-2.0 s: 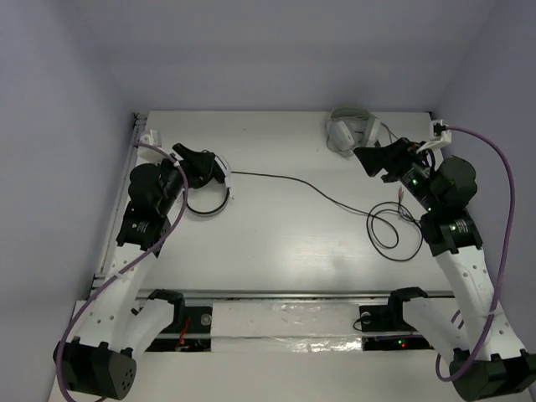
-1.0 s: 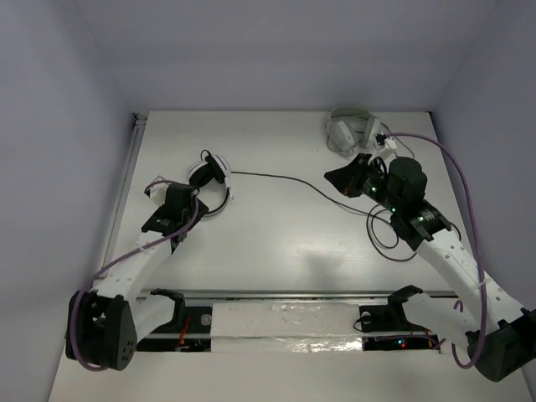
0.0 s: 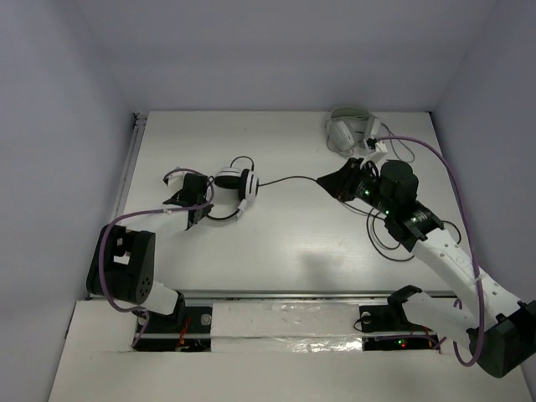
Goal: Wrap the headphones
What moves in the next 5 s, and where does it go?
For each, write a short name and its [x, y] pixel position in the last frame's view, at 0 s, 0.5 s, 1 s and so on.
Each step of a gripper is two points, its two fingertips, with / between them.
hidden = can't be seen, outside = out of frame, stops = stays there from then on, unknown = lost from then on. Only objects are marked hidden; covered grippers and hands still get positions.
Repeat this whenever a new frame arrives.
black and white headphones: [229, 190] [224, 190] [229, 182] [243, 153] [252, 143] [261, 139] [266, 142] [270, 133] [265, 129] [254, 125] [226, 116]
black headphone cable: [377, 217] [376, 217] [376, 216] [379, 213] [379, 214] [381, 213] [382, 213] [381, 211] [378, 210] [372, 209] [358, 205]
robot's left gripper: [200, 210]/[202, 208] [193, 216]/[205, 208] [199, 208]/[201, 207] [209, 163]/[213, 162] [211, 145]/[215, 145] [223, 137]/[226, 137] [230, 139]/[233, 139] [235, 127]/[238, 127] [232, 125]/[235, 125] [232, 132]/[234, 131] [208, 142]/[209, 140]
robot's right gripper: [316, 180]/[318, 180] [314, 177]/[316, 177] [314, 174]/[315, 174] [316, 177]/[316, 177] [301, 178]/[318, 170] [297, 178]/[312, 170] [293, 172]/[303, 167] [300, 171]/[301, 171] [303, 186]/[312, 185] [302, 185]/[302, 185] [290, 218]/[290, 218]

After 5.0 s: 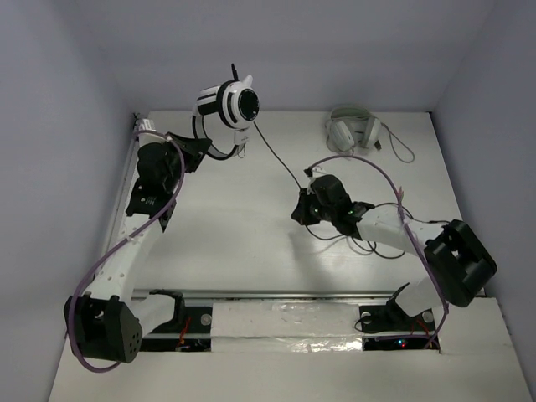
black and white headphones: [226, 116] [237, 132] [260, 158] [278, 188] [286, 219] [285, 228] [288, 236] [294, 226] [303, 192] [298, 151] [284, 113]
black headphone cable: [358, 205] [352, 213] [355, 221] [357, 227] [356, 230] [355, 230] [357, 231] [357, 228] [359, 220] [355, 208] [347, 199]
robot's left gripper: [208, 141]/[210, 139] [209, 156]/[211, 154] [218, 167]/[221, 166] [239, 184]/[242, 185] [254, 200]/[257, 202] [253, 202]/[256, 204] [258, 210]/[260, 212] [265, 199]/[268, 201] [265, 166]/[268, 168] [262, 119]/[266, 120] [238, 98]/[242, 98]
robot's right gripper: [291, 216]/[291, 216] [280, 227]/[280, 227] [286, 209]/[286, 209] [293, 201]/[293, 201] [301, 183]/[301, 183] [320, 178]/[320, 178] [318, 182]/[321, 181] [316, 186]/[318, 185] [292, 192]/[294, 192] [280, 204]/[283, 202] [280, 221]/[283, 220]

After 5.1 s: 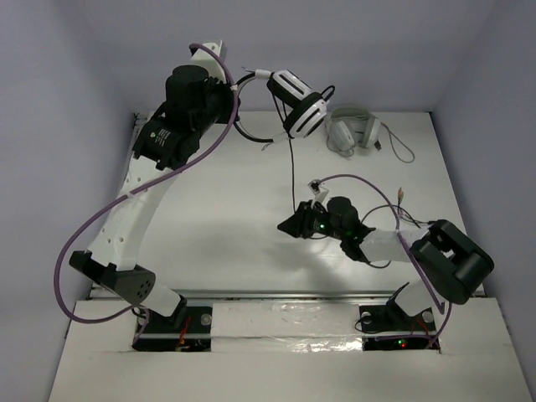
black and white headphones: [281, 106] [263, 117] [264, 171] [273, 205] [278, 210] [277, 180] [284, 200] [290, 233] [293, 248] [305, 246] [304, 243]
black headphone cable: [346, 198] [336, 207] [338, 224] [345, 232] [344, 231] [341, 223] [342, 228] [343, 233] [347, 234] stops
robot's left gripper: [235, 99]/[239, 99] [219, 117]/[223, 117] [228, 181]/[231, 181] [236, 191]/[240, 192] [237, 202]/[240, 203] [239, 172]/[242, 172] [249, 201]/[252, 201] [253, 217]/[256, 218] [258, 232]/[261, 233] [274, 227]/[277, 229] [275, 217]/[277, 219]
robot's right gripper: [276, 227]/[279, 226] [268, 275]/[268, 275] [272, 251]/[272, 251] [299, 213]/[299, 213] [291, 209]/[291, 209] [286, 237]/[286, 237] [279, 215]/[279, 215] [291, 198]/[291, 198] [298, 188]/[298, 188] [296, 182]/[296, 182] [312, 178]/[312, 178]

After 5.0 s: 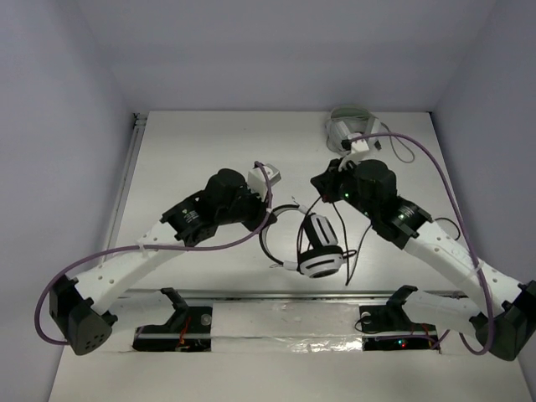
black and white headphones: [304, 243] [291, 223] [285, 215] [287, 209] [293, 186] [291, 143] [278, 111] [269, 97] stops
black headphone cable: [350, 232] [344, 225] [341, 221] [341, 218] [343, 206] [341, 188] [330, 175] [320, 168] [320, 165] [319, 166] [317, 169]
robot's left gripper: [275, 217]/[277, 219] [261, 197]/[264, 199] [252, 189]/[256, 192] [263, 183]/[266, 185] [266, 161]/[269, 163] [255, 125]/[258, 126] [238, 104]/[241, 104] [229, 99]/[233, 98] stops
robot's right gripper: [312, 178]/[312, 178] [310, 182]/[310, 182] [327, 179]/[327, 179] [329, 182]/[332, 182] [307, 192]/[311, 192] [300, 206]/[304, 205] [307, 218]/[311, 217] [301, 225]/[308, 223] [286, 207]/[297, 205] [282, 206]/[292, 204] [281, 215]/[281, 215]

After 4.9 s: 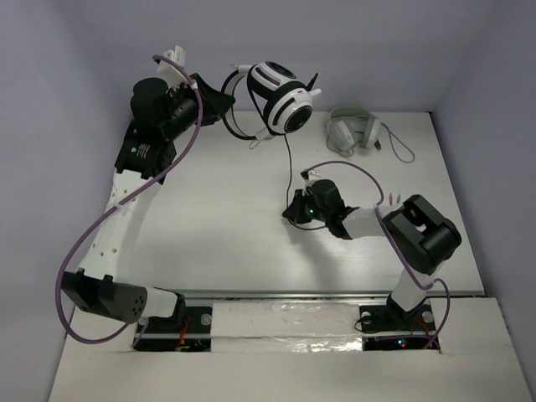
black and white headphones: [271, 100] [254, 95] [247, 121] [274, 175] [286, 221] [295, 227] [288, 203] [283, 183] [284, 157] [284, 129] [272, 105]
black headphone cable: [320, 168] [306, 174] [301, 185] [317, 199] [321, 216] [322, 216] [317, 207] [311, 195] [306, 177] [301, 167] [291, 160]
robot's left gripper: [230, 97]/[234, 97] [208, 94]/[212, 93] [198, 126]/[202, 125] [238, 168]/[243, 168] [250, 200]/[254, 202] [263, 199]/[266, 201] [254, 176]/[258, 178] [249, 157]/[252, 159] [251, 127]/[254, 129] [245, 101]/[249, 103] [223, 89]/[228, 88]
robot's right gripper: [282, 214]/[282, 214] [272, 240]/[272, 240] [287, 239]/[287, 239] [303, 197]/[303, 197] [315, 170]/[315, 170] [315, 176]/[315, 176] [315, 186]/[315, 186] [309, 179]/[313, 178] [294, 195]/[299, 194] [291, 205]/[298, 204] [282, 228]/[282, 228]

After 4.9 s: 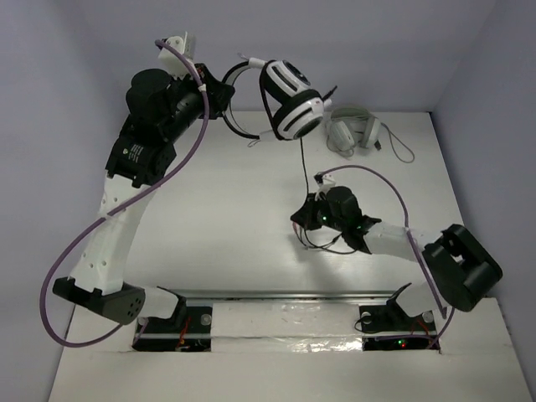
black and white headphones: [276, 100] [260, 126] [279, 177] [279, 209] [287, 227] [293, 228] [295, 205] [305, 174] [306, 159] [310, 138] [311, 125]
black headphone cable: [293, 154] [281, 183] [293, 211] [300, 230] [308, 235] [305, 224] [300, 202] [298, 173] [297, 166] [300, 152] [301, 143]
robot's left gripper: [228, 86]/[233, 87] [218, 128]/[221, 127] [240, 169]/[244, 170] [239, 189]/[243, 191] [254, 202]/[258, 205] [262, 195]/[265, 198] [265, 166]/[269, 169] [273, 131]/[277, 134] [270, 116]/[274, 119] [269, 108]/[273, 109] [264, 93]/[269, 95]
robot's right gripper: [289, 218]/[289, 218] [281, 246]/[281, 246] [299, 207]/[299, 207] [312, 194]/[312, 194] [315, 176]/[315, 176] [323, 180]/[324, 179] [297, 183]/[301, 181] [288, 184]/[288, 184] [293, 192]/[306, 188] [300, 199]/[314, 195] [305, 195]/[320, 189]

